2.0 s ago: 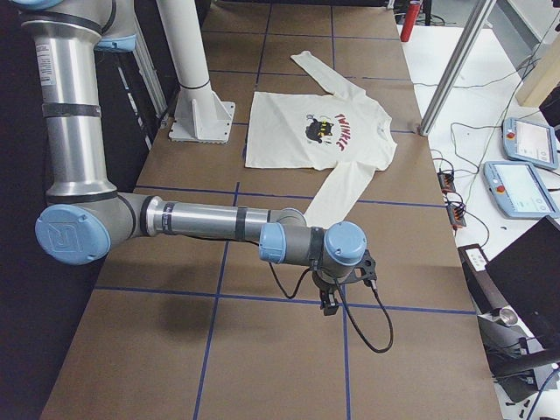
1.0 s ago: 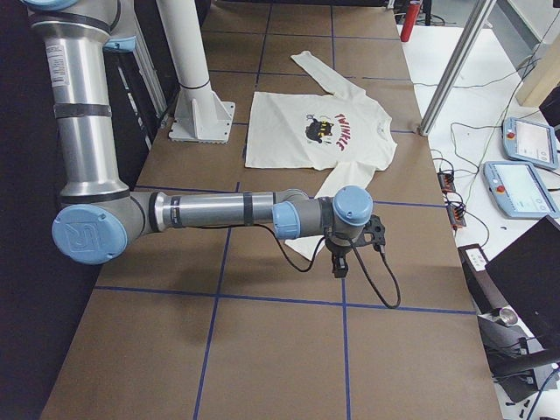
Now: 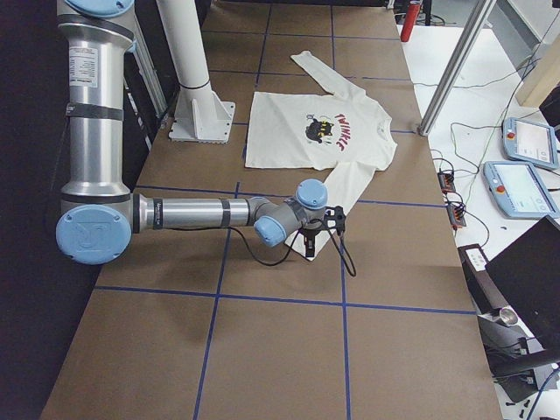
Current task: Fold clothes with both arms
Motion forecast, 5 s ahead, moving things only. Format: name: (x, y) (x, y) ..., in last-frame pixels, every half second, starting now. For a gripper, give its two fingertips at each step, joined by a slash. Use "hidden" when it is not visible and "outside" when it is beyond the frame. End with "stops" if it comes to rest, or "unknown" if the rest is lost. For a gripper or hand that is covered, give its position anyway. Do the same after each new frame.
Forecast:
white long-sleeve printed shirt: (324, 136) (324, 136) (324, 136) (324, 136) (324, 136) (323, 134) (323, 131) (321, 129) stops
robot's left gripper: outside outside outside outside outside outside outside outside outside outside (324, 11)/(324, 17)
robot's right gripper: (301, 232)/(302, 256) (299, 239)/(299, 262) (298, 243)/(299, 261) (298, 247)/(298, 254) (303, 240)/(303, 242) (330, 192)/(330, 192) (363, 117)/(363, 117) (353, 74)/(353, 74) (331, 71)/(332, 73) (326, 72)/(330, 85) (338, 86)/(341, 101)

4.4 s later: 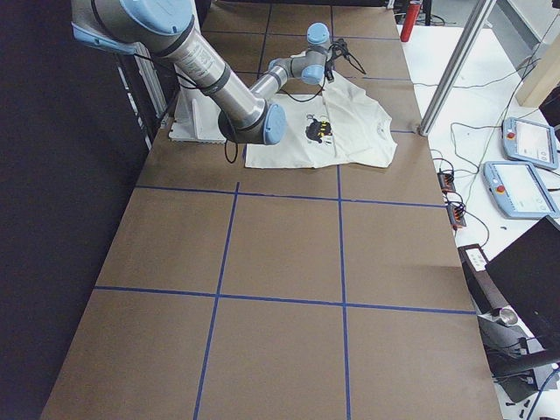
robot's left gripper: outside (328, 3)/(326, 10) (310, 31)/(313, 38) (298, 46)/(303, 54) (298, 49)/(303, 56) (298, 50)/(304, 58) (300, 53)/(303, 58) (300, 57)/(302, 60) (300, 60)/(300, 60) (309, 61)/(310, 62) (337, 56)/(337, 56)
robot's right gripper: (326, 73)/(330, 83) (333, 79)/(336, 94) (351, 115)/(355, 131) (359, 143)/(366, 160) (359, 144)/(366, 162) (358, 144)/(365, 162) (359, 144)/(365, 161) (359, 143)/(365, 161) (359, 144)/(366, 162) (359, 153)/(365, 171) (349, 177)/(354, 198)

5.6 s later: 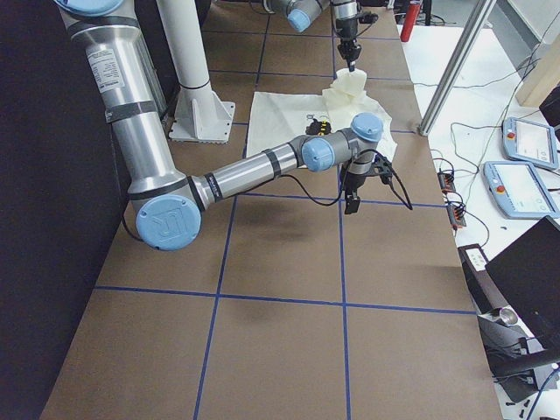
robot's left gripper: (351, 82)/(351, 82) (338, 129)/(338, 129) (324, 140)/(330, 143) (315, 115)/(320, 121) (302, 75)/(301, 84) (298, 62)/(295, 71) stops
robot's right gripper: (343, 191)/(347, 213) (343, 192)/(347, 214) (343, 189)/(348, 211) (333, 172)/(335, 193) (296, 152)/(294, 170) (258, 146)/(254, 162) (251, 153)/(246, 168) (250, 155)/(246, 170) (250, 157)/(246, 172) (250, 161)/(246, 173) (249, 165)/(247, 170)

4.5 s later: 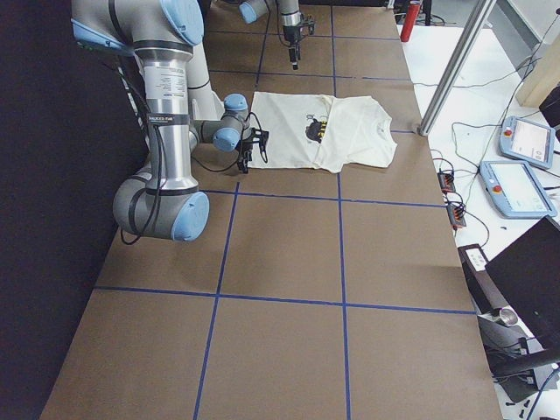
blue-grey teach pendant: (517, 188) (514, 187) (511, 187) (509, 187) (507, 187) stops
robot's left gripper: (299, 62)/(296, 70) (299, 62)/(297, 70) (299, 62)/(297, 71) (295, 64)/(295, 73) (272, 77)/(274, 85) (258, 87)/(261, 95) (258, 90)/(260, 98) (258, 92)/(260, 99) (258, 94)/(260, 98) (259, 95)/(259, 95) (256, 87)/(256, 88)
robot's right gripper: (250, 161)/(246, 173) (249, 165)/(247, 170) (250, 165)/(249, 165) (253, 156)/(253, 156) (259, 149)/(259, 149) (260, 147)/(260, 148) (260, 148)/(260, 149) (260, 148)/(260, 149) (260, 148)/(260, 149) (260, 148)/(260, 148) (257, 141)/(256, 142)

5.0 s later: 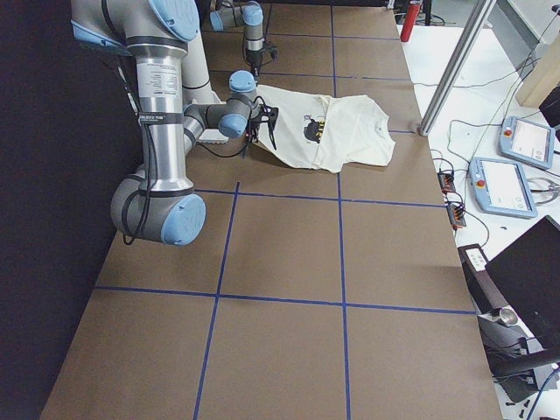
white long-sleeve printed shirt: (321, 129) (313, 128) (305, 127) (297, 126) (304, 124) (313, 123) (314, 124) stops
robot's left gripper: (255, 86)/(255, 86) (234, 76)/(233, 77) (227, 71)/(227, 71) (252, 67)/(251, 68) (285, 62)/(285, 62) (306, 69)/(306, 69) (320, 76)/(320, 76) (327, 80)/(327, 80) (329, 81)/(329, 81) (329, 77)/(331, 82) (328, 67)/(331, 76)
robot's right gripper: (255, 141)/(255, 141) (230, 132)/(230, 133) (223, 127)/(223, 128) (256, 133)/(255, 134) (297, 138)/(297, 139) (331, 136)/(331, 137) (349, 142)/(349, 142) (352, 146)/(351, 147) (352, 143)/(351, 144) (350, 140)/(349, 147) (328, 137)/(324, 156)

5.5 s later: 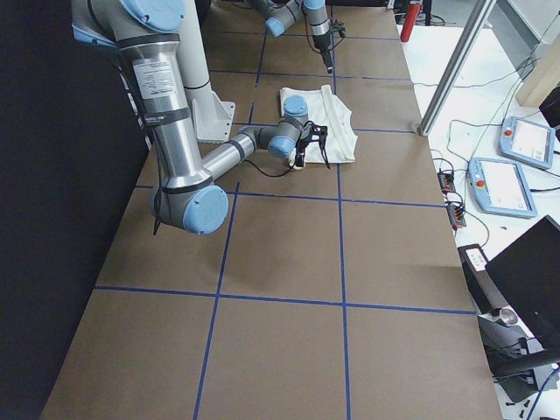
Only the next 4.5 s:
white long-sleeve printed shirt: (318, 126) (317, 126) (316, 127) (299, 136) (273, 149) stops
robot's left gripper: (327, 64)/(330, 74) (326, 65)/(330, 74) (326, 64)/(329, 73) (325, 62)/(328, 71) (318, 68)/(321, 76) (294, 83)/(299, 91) (265, 97)/(271, 106) (262, 101)/(268, 109) (265, 101)/(271, 109) (268, 106)/(269, 108)
robot's right gripper: (305, 148)/(302, 166) (296, 151)/(293, 166) (290, 159)/(290, 160) (259, 157)/(259, 159) (221, 158)/(221, 160) (242, 130)/(241, 148) (273, 115)/(271, 137) (279, 115)/(277, 137) stops

